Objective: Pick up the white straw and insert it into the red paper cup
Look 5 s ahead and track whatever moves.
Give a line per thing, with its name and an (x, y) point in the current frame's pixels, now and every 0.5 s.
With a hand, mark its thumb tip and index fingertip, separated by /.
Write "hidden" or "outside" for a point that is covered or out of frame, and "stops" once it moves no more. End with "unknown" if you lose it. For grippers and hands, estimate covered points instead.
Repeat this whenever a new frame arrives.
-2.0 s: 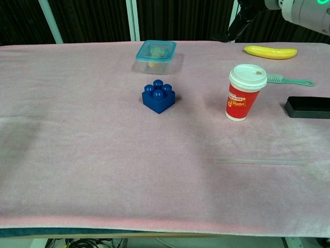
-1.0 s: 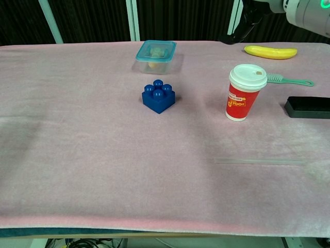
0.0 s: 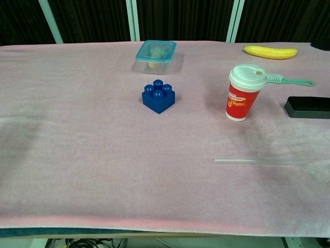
translucent white straw: (260, 162) (260, 162) (260, 162) (260, 162) (260, 162) (259, 163) (261, 162) (282, 148) (317, 83) hidden hidden
five-fingered robot hand: (311, 45)/(322, 23) (329, 111)/(310, 78) (274, 158)/(264, 133) (259, 164)/(255, 147) (249, 165)/(248, 154) (243, 165)/(245, 157) (246, 164)/(248, 156) (266, 149)/(268, 142) (321, 89)/(324, 81) outside outside

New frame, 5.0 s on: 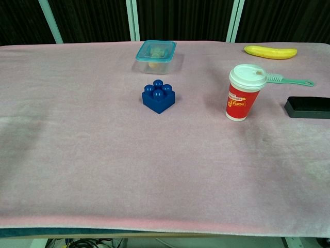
translucent white straw: hidden (285, 5) (283, 12) (278, 18) (273, 21) (269, 25) (269, 29) (269, 33) (269, 38) (268, 50) (266, 64)
five-fingered robot hand: outside outside (295, 0)/(297, 0) (285, 0)/(286, 0) (276, 1)/(279, 1) (273, 7)/(275, 4) (273, 10)/(275, 7) (273, 15)/(275, 12) (271, 23)/(273, 20) (268, 44)/(270, 41) (266, 62)/(269, 59)

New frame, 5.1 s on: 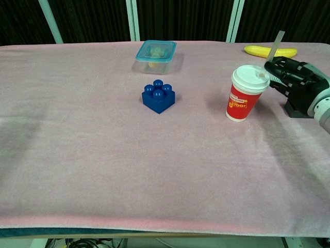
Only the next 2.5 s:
translucent white straw: (266, 67) (263, 75) (260, 77) stops
five-fingered robot hand: (266, 66)/(269, 63) (265, 74)/(265, 70) (269, 71)/(267, 61) (274, 64)/(276, 50) outside outside

